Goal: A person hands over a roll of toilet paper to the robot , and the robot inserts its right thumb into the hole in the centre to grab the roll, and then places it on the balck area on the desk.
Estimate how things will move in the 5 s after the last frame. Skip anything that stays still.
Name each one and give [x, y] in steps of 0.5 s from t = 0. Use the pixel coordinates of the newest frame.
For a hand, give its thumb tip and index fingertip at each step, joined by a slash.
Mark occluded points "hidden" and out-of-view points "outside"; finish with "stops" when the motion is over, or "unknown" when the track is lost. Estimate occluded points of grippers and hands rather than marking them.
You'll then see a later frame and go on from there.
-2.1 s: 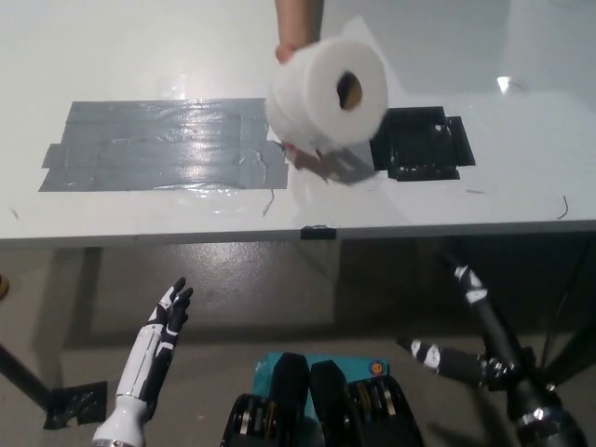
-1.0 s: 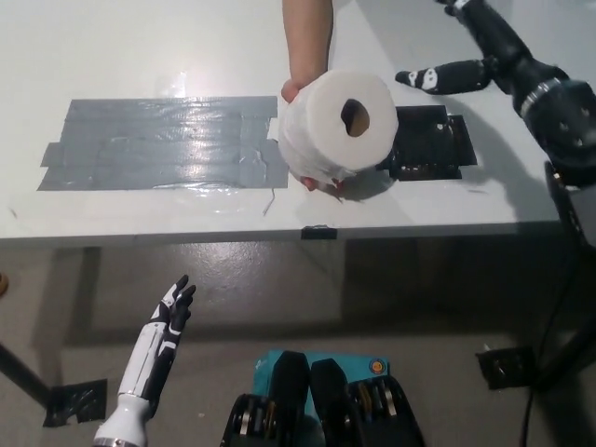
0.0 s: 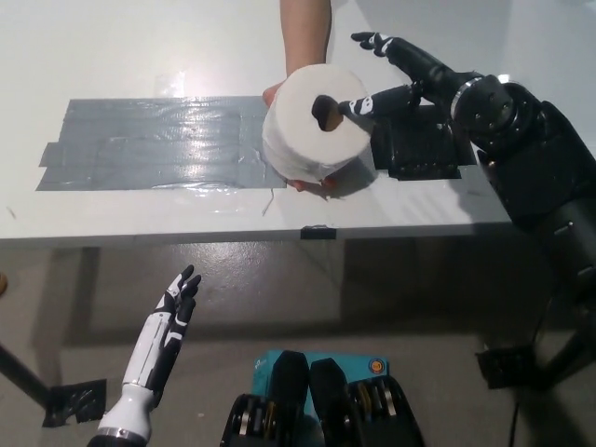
white toilet paper roll: [318, 124] [326, 122] [336, 120] [337, 120] [335, 121] [335, 121] [336, 122] [338, 124] [338, 124] [353, 104] [379, 72]
left robot hand: [191, 298]/[199, 276] [193, 297]/[200, 274] [193, 296]/[199, 274] [193, 296]/[199, 274] [193, 296]/[198, 275] [189, 297]/[197, 275] [190, 296]/[197, 274] [191, 294]/[199, 271] [195, 287]/[203, 264] stops
right robot hand: [338, 108]/[351, 36] [348, 92]/[366, 18] [359, 73]/[386, 0] [359, 78]/[383, 0] [354, 100]/[359, 0] [361, 108]/[362, 15] [354, 120]/[346, 32] [351, 125]/[340, 59] [352, 125]/[345, 71] [371, 112]/[374, 68] [402, 89]/[419, 64]
human hand: [267, 100]/[298, 190] [277, 95]/[303, 189] [287, 89]/[309, 187] [287, 89]/[309, 187] [287, 89]/[309, 187] [287, 89]/[309, 187] [287, 90]/[309, 188] [290, 93]/[308, 189] [292, 92]/[306, 187] [301, 95]/[316, 181] [315, 102]/[333, 171]

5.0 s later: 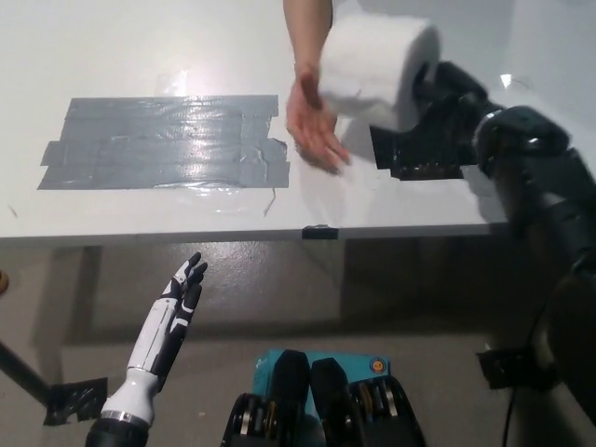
white toilet paper roll: [379, 72] [454, 25] [457, 64] [457, 80] [460, 77] [455, 110] [451, 149] stops
left robot hand: [198, 285]/[206, 264] [197, 285]/[205, 264] [197, 285]/[205, 264] [197, 284]/[205, 262] [197, 282]/[205, 260] [199, 281]/[205, 258] [199, 278]/[206, 256] [200, 278]/[206, 255] [201, 278]/[207, 256] [208, 254]/[213, 236] [216, 206]/[221, 188]
right robot hand: [402, 89]/[419, 64] [476, 37]/[495, 15] [467, 79]/[498, 34] [465, 90]/[487, 34] [466, 81]/[484, 26] [464, 103]/[473, 54] [460, 128]/[460, 86] [441, 99]/[450, 39] [436, 78]/[456, 0] [429, 86]/[462, 0] [494, 18]/[536, 0]

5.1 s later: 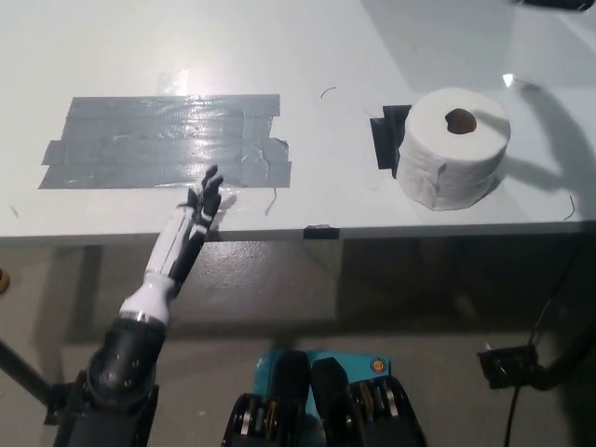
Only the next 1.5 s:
left robot hand: [218, 195]/[223, 177] [220, 202]/[223, 185] [217, 289]/[212, 270] [220, 318]/[213, 298]
right robot hand: [510, 0]/[554, 0] outside [446, 339]/[519, 163] [417, 371]/[480, 232]

